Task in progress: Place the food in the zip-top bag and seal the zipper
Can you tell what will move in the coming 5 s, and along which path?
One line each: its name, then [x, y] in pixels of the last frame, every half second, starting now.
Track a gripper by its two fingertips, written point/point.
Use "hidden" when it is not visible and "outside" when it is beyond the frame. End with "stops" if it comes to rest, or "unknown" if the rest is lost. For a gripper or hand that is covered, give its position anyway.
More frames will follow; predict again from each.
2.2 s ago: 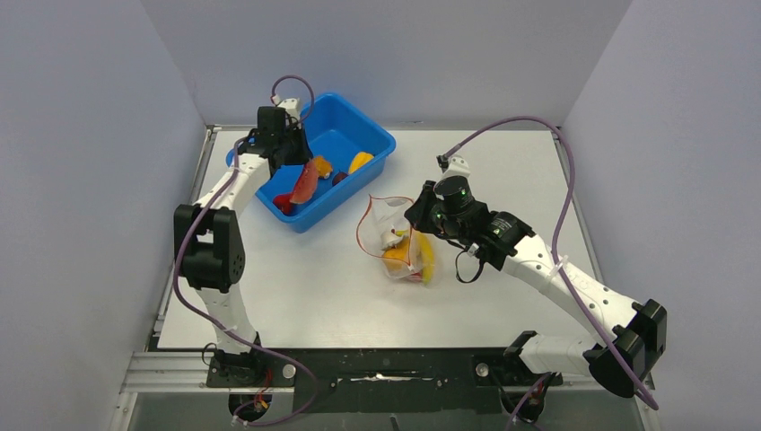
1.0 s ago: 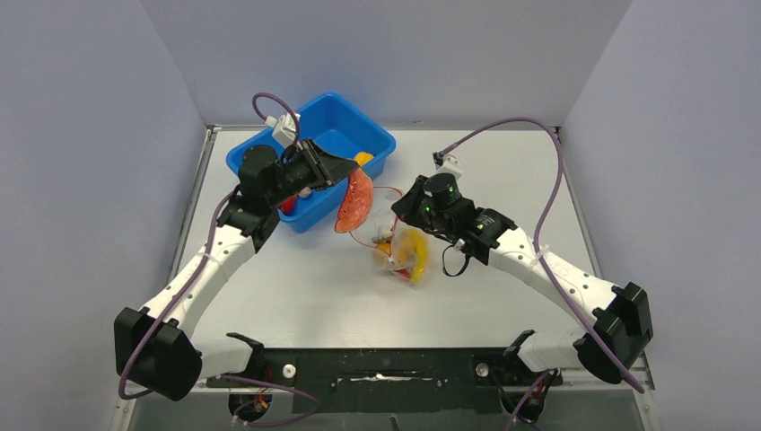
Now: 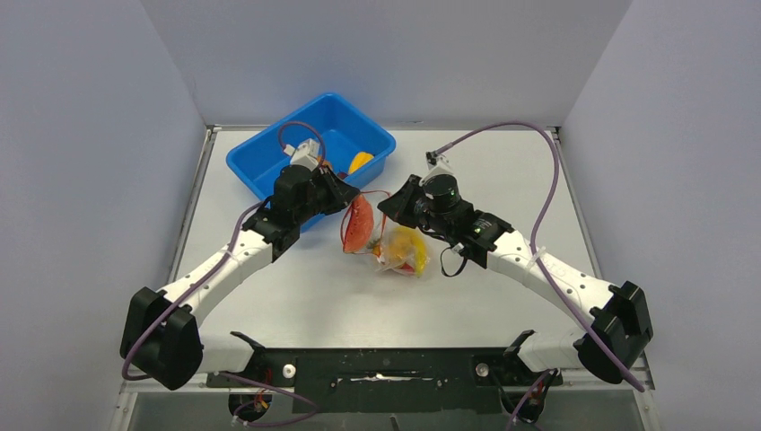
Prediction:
watermelon slice: [358, 225] [366, 224] [375, 223] [384, 222] [392, 220] [402, 226] [414, 235] [422, 240] stops
clear zip-top bag with red zipper: [389, 235] [391, 233] [393, 232] [396, 230] [398, 229] [403, 229] [411, 229] stops
robot's left gripper: [355, 191]/[357, 190] [358, 190]/[361, 189] [356, 187]/[358, 186] [353, 198]/[367, 192] [353, 218]/[369, 215] [375, 208]/[376, 208] [382, 211]/[385, 210] [355, 183]/[375, 184] [302, 164]/[325, 162] [304, 158]/[319, 158] [307, 156]/[321, 157]
robot's right gripper: [380, 205]/[382, 206] [379, 206]/[381, 206] [378, 201]/[380, 202] [388, 197]/[390, 198] [399, 194]/[401, 195] [405, 202]/[407, 203] [417, 201]/[420, 202] [426, 209]/[428, 209] stops

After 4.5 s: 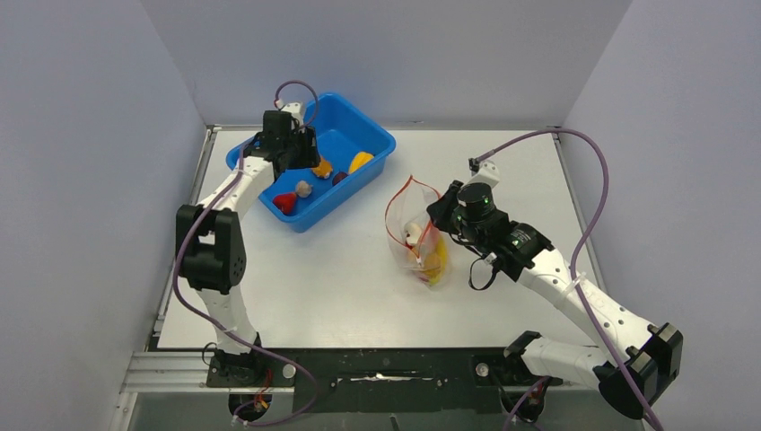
robot's left gripper: [302, 160]/[318, 159] [308, 155]/[320, 156] [307, 162]/[326, 163] [311, 159]/[329, 160] [314, 162]/[333, 162] [318, 164]/[338, 164] [318, 162]/[332, 162] [314, 160]/[325, 160] [308, 153]/[327, 153] [311, 164]/[333, 164] [313, 171]/[330, 172]

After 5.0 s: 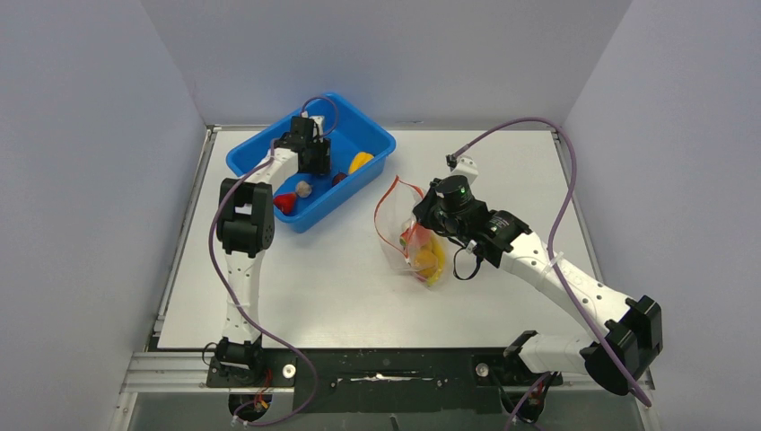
watermelon slice: [415, 239] [415, 239] [414, 239] [408, 240] [399, 241] [398, 242] [397, 242] [393, 245] [392, 242] [392, 235] [394, 219]
orange fried food piece: hidden [319, 167] [317, 153] [329, 146] [353, 155] [379, 192] [388, 218] [397, 234] [392, 239] [392, 240] [402, 236]
clear zip-top bag with red zipper: [410, 231] [410, 231] [410, 231] [409, 232] [408, 233] [408, 234] [408, 235] [407, 238] [400, 237] [396, 232] [401, 218]
robot's left gripper: [313, 171]/[327, 171] [313, 170]/[325, 170] [307, 154]/[318, 155] [311, 153]/[323, 154] [344, 169]/[355, 171] [369, 208]/[378, 212] [379, 230]/[387, 233] [381, 236]/[395, 240] [372, 218]/[387, 223] [366, 232]/[378, 241] [368, 242]/[380, 256]
robot's right gripper: [415, 210]/[418, 211] [416, 210]/[418, 210] [416, 210]/[418, 211] [409, 212]/[412, 213] [410, 210]/[412, 210] [408, 211]/[411, 212] [408, 211]/[410, 212] [406, 215]/[408, 215] [406, 216]/[408, 217] [406, 201]/[407, 202] [414, 185]/[415, 187]

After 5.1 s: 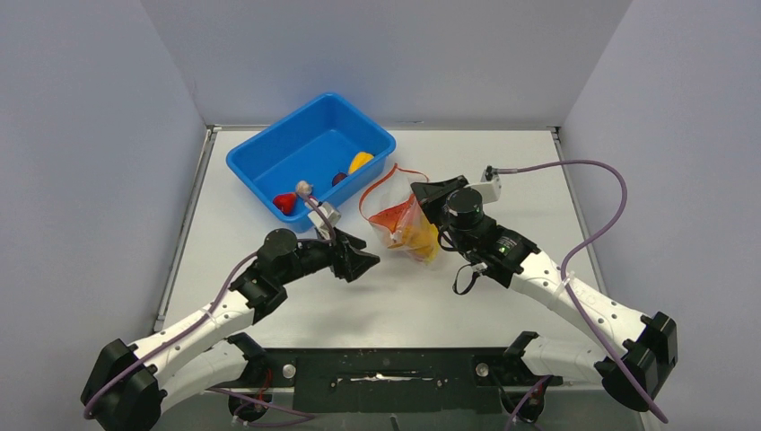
watermelon slice: [394, 219] [394, 223] [394, 228] [396, 234] [398, 240] [400, 251] [403, 261] [416, 266] [424, 268] [421, 266] [418, 269]
orange fried food piece: [402, 236] [405, 239] [408, 243] [410, 251] [411, 257] [408, 269] [404, 280] [404, 278] stops
clear zip-top bag with red zipper: [401, 218] [401, 224] [401, 229] [403, 235] [405, 240] [404, 248] [403, 257] [407, 265] [409, 270] [405, 265] [402, 267]
robot's left gripper: [367, 243]/[379, 256] [378, 237]/[390, 249] [395, 239]/[401, 244] [398, 243]/[399, 245] [395, 251]/[396, 253] [393, 258]/[394, 261] [393, 263]/[394, 266] [377, 231]/[385, 245] [376, 236]/[383, 256] [384, 240]/[388, 255] [390, 239]/[391, 243]
robot's right gripper: [413, 185]/[414, 187] [412, 188]/[413, 190] [410, 194]/[411, 196] [418, 195]/[423, 203] [415, 225]/[429, 211] [404, 256]/[405, 228] [406, 266]/[401, 243] [405, 243]/[405, 240] [409, 241]/[410, 239] [409, 240]/[411, 238] [403, 245]/[404, 242]

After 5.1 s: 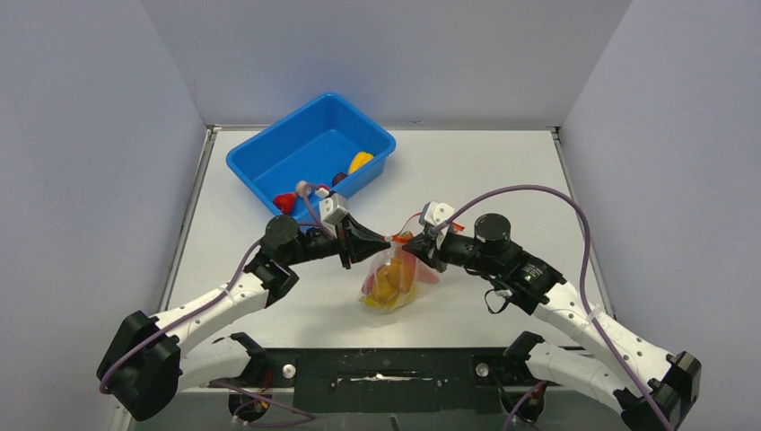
watermelon slice: [417, 269] [414, 271] [411, 272] [410, 273] [411, 274] [412, 276] [412, 278] [411, 281] [405, 283] [400, 283] [397, 283]
orange fried food piece: [398, 276] [401, 283] [403, 290] [403, 292] [403, 293] [403, 293] [402, 295] [401, 300] [394, 299] [388, 297] [386, 299]
robot's left gripper: [390, 241]/[390, 242] [388, 247]/[388, 248] [388, 250]/[388, 252] [387, 253]/[387, 254] [385, 254]/[385, 255] [376, 250]/[377, 251] [370, 244]/[374, 256] [375, 237]/[379, 258] [379, 247]/[379, 249] [367, 243]/[368, 244] [358, 237]/[359, 239]
robot's right gripper: [403, 246]/[404, 242] [400, 245]/[402, 234] [389, 256]/[389, 243] [383, 253]/[383, 246] [384, 253]/[384, 247] [398, 249]/[398, 243] [405, 250]/[405, 244] [402, 251]/[402, 245] [401, 251]/[401, 246] [406, 254]/[406, 248] [421, 259]/[421, 253]

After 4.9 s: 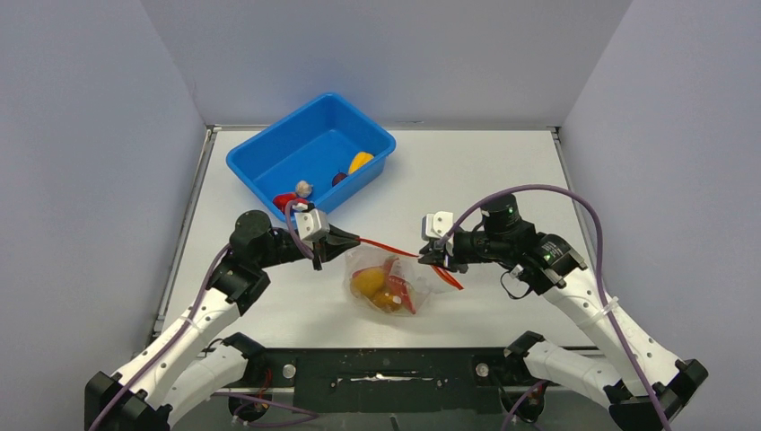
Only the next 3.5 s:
watermelon slice: [397, 283] [396, 282] [392, 285] [402, 293] [405, 293] [423, 259] [435, 234] [436, 232]
orange fried food piece: [386, 299] [385, 299] [382, 298] [390, 295] [397, 309] [417, 292] [429, 271] [429, 268]
clear zip-top bag with red zipper: [392, 279] [392, 277] [391, 277] [397, 279] [396, 286] [417, 263] [435, 243] [438, 240]
robot's left gripper: [359, 238]/[360, 239] [352, 236]/[352, 238] [347, 235]/[347, 237] [347, 240]/[348, 242] [336, 230]/[345, 245] [327, 221]/[343, 239] [318, 216]/[340, 228] [297, 198]/[325, 203]
robot's right gripper: [420, 258]/[420, 253] [433, 266]/[434, 260] [450, 269]/[451, 263] [461, 270]/[462, 264] [441, 262]/[443, 257] [476, 217]/[481, 215] [488, 206]/[504, 205] [486, 177]/[525, 179]

